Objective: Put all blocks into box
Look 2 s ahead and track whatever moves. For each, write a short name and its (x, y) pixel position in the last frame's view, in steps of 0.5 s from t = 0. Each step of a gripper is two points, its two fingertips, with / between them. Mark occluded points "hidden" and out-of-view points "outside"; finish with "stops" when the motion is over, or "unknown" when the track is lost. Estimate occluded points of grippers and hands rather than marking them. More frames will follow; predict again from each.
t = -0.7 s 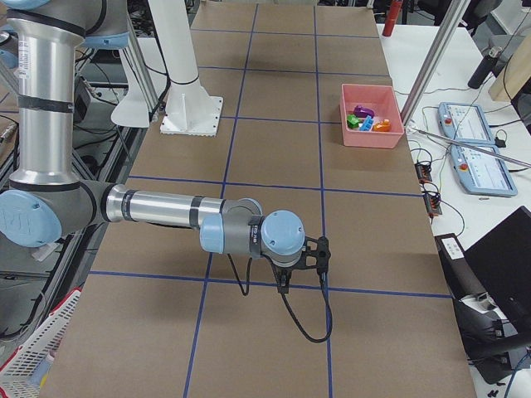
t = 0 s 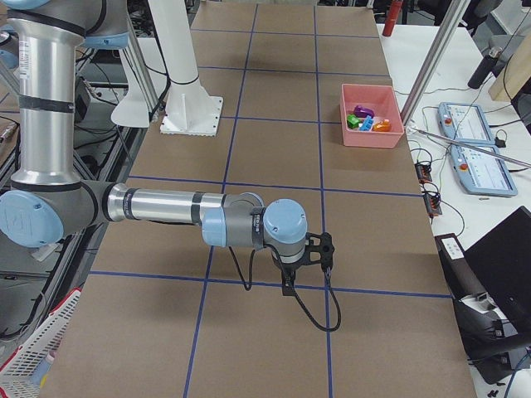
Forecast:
robot's right gripper: (290, 256)/(289, 288) (294, 250)/(295, 280) (290, 246)/(291, 276) (289, 244)/(291, 273) (289, 241)/(291, 271)

